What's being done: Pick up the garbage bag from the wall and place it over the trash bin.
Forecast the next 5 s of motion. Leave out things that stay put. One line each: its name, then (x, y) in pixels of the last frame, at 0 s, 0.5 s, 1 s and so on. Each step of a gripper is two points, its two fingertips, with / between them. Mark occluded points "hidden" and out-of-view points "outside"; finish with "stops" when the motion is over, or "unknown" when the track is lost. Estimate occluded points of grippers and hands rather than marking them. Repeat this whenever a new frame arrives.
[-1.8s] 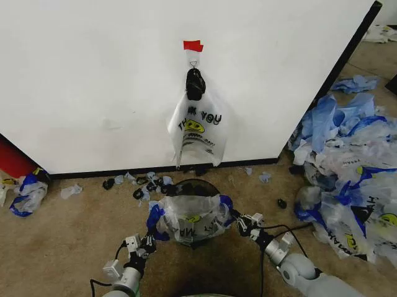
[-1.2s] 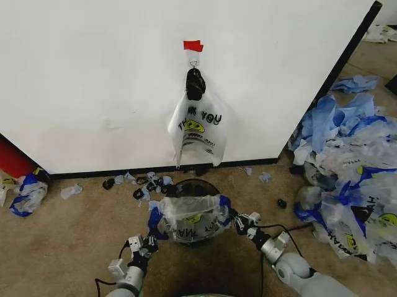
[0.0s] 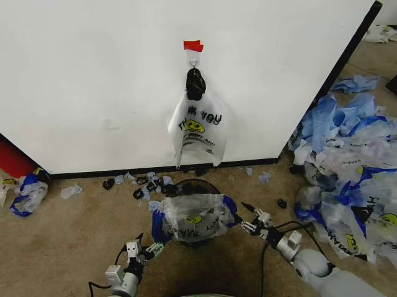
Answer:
robot's left gripper: (143, 233)/(163, 231) (137, 231)/(158, 229) (142, 235)/(163, 234) (132, 195)/(155, 194) (145, 168)/(165, 174) (178, 150)/(196, 157) (194, 164)/(212, 177) (186, 167)/(202, 180) (181, 173)/(195, 185) (182, 179)/(191, 188) (188, 185)/(188, 186)
robot's right gripper: (244, 203)/(234, 211) (249, 195)/(238, 212) (257, 186)/(250, 204) (269, 159)/(259, 171) (292, 158)/(277, 168) (305, 174)/(288, 182) (308, 181)/(291, 189) (304, 184)/(287, 192) (300, 185)/(283, 193) (298, 187)/(281, 196) (297, 188)/(280, 197)

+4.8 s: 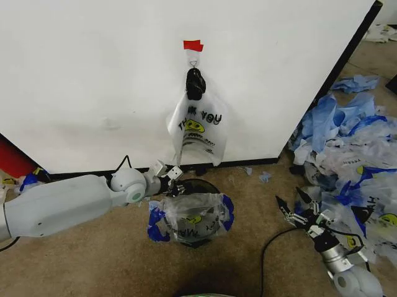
clear plastic bag with blue handles: (191, 217) (195, 218) (190, 210) (186, 213) (182, 217) (183, 222) stops
black mesh trash bin: (193, 212) (196, 212) (189, 208) (184, 209) (178, 209) stops
robot's left gripper: (186, 183)/(190, 187) (185, 188)/(185, 188) (165, 185)/(165, 185) (149, 208)/(150, 208) (151, 209)/(151, 209) (151, 216)/(151, 216) (145, 219)/(152, 215) (121, 194)/(141, 183) (108, 182)/(132, 175) (105, 187)/(129, 180) (102, 190)/(125, 183)
robot's right gripper: (297, 188)/(280, 197) (295, 190)/(279, 198) (287, 184)/(271, 193) (280, 183)/(264, 193) (281, 184)/(266, 193) (279, 182)/(264, 193) (277, 184)/(262, 194) (258, 167)/(246, 165) (247, 183)/(227, 179) (235, 200)/(213, 198) (221, 199)/(199, 196)

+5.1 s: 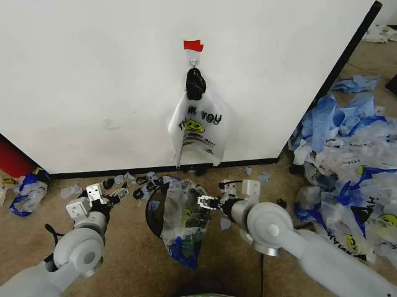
clear plastic bag with blue handles: (185, 221) (185, 221) (185, 221) (190, 223) (201, 211) (206, 200) (205, 195) (204, 191) (202, 188) (199, 187) (196, 187)
black mesh trash bin: (178, 211) (178, 211) (178, 211) (180, 218) (191, 211) (197, 201) (197, 198) (197, 195) (194, 193) (190, 191) (188, 190)
robot's left gripper: (102, 191)/(126, 183) (104, 192)/(128, 184) (104, 194)/(128, 186) (107, 196)/(130, 187) (107, 195)/(130, 187) (141, 164)/(158, 155) (154, 170)/(168, 162) (159, 173)/(169, 168) (162, 173)/(169, 171) (163, 168)/(167, 168) (155, 165)/(160, 163)
robot's right gripper: (218, 198)/(196, 196) (217, 203)/(195, 201) (212, 205)/(195, 204) (207, 212)/(202, 211) (212, 205)/(212, 205) (221, 170)/(221, 170) (217, 169)/(217, 170) (218, 170)/(218, 170) (218, 167)/(218, 167) (212, 168)/(211, 168) (212, 165)/(212, 165)

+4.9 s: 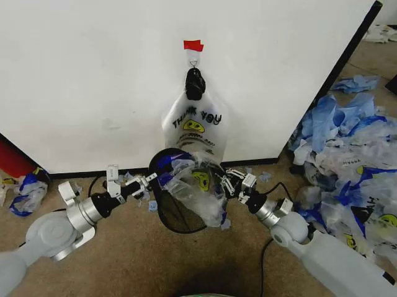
clear plastic bag with blue handles: (196, 186) (196, 187) (193, 188) (190, 187) (190, 185) (192, 180) (193, 179) (193, 178) stops
black mesh trash bin: (187, 190) (188, 190) (185, 191) (184, 192) (186, 190) (190, 184) (193, 182) (194, 180) (194, 179) stops
robot's left gripper: (159, 167)/(163, 166) (157, 168)/(163, 166) (164, 169)/(168, 168) (165, 165)/(167, 165) (164, 165)/(164, 165) (161, 165)/(161, 165) (158, 165)/(158, 165) (155, 164)/(155, 164) (155, 166)/(155, 166) (155, 170)/(155, 170) (158, 173)/(158, 173)
robot's right gripper: (212, 164)/(212, 164) (212, 165)/(212, 165) (208, 166)/(208, 166) (206, 167)/(206, 167) (208, 166)/(208, 166) (218, 157)/(218, 157) (221, 154)/(221, 155) (224, 153)/(224, 153) (225, 151)/(225, 151) stops

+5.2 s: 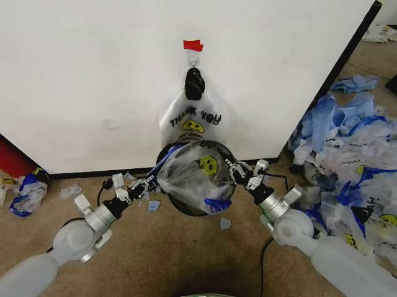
clear plastic bag with blue handles: (195, 176) (196, 174) (197, 172) (199, 166) (200, 152) (197, 155) (198, 166) (194, 163) (191, 159) (187, 155) (184, 160)
black mesh trash bin: (197, 177) (197, 175) (198, 173) (199, 167) (202, 155) (199, 157) (199, 166) (195, 165) (189, 162) (182, 159) (179, 162)
robot's left gripper: (157, 173)/(157, 173) (150, 170)/(155, 169) (141, 169)/(151, 166) (129, 170)/(142, 166) (127, 168)/(143, 164) (137, 169)/(155, 166) (143, 178)/(161, 174) (148, 186)/(167, 180) (146, 205)/(165, 201) (150, 203)/(169, 199) (156, 201)/(175, 198)
robot's right gripper: (225, 150)/(225, 150) (223, 151)/(222, 152) (224, 154)/(224, 154) (229, 151)/(229, 151) (237, 141)/(237, 141) (230, 146)/(230, 146) (228, 156)/(228, 156) (226, 151)/(226, 151) (225, 155)/(225, 155) (215, 158)/(215, 158) (204, 163)/(204, 163)

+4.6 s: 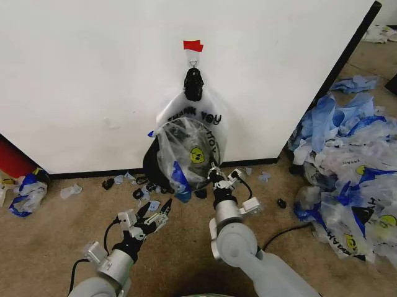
clear plastic bag with blue handles: (187, 155) (184, 161) (181, 166) (179, 168) (177, 171) (174, 173) (172, 173) (174, 176) (179, 174) (186, 169) (191, 166)
black mesh trash bin: (181, 158) (179, 163) (176, 166) (175, 168) (173, 170) (171, 171) (169, 172) (172, 173) (177, 172) (184, 168) (189, 165)
robot's left gripper: (151, 203)/(170, 200) (157, 201)/(176, 198) (166, 205)/(184, 206) (170, 209)/(188, 211) (173, 210)/(191, 211) (174, 208)/(191, 208) (180, 209)/(191, 209) (184, 210)/(186, 210) (185, 212)/(185, 212) (174, 202)/(174, 201) (169, 201)/(169, 201)
robot's right gripper: (212, 158)/(212, 158) (204, 164)/(204, 164) (207, 166)/(207, 166) (205, 166)/(205, 166) (204, 168)/(204, 168) (201, 169)/(201, 169) (200, 169)/(200, 169) (201, 170)/(201, 170) (206, 170)/(206, 170) (213, 167)/(212, 167) (218, 164)/(218, 164)

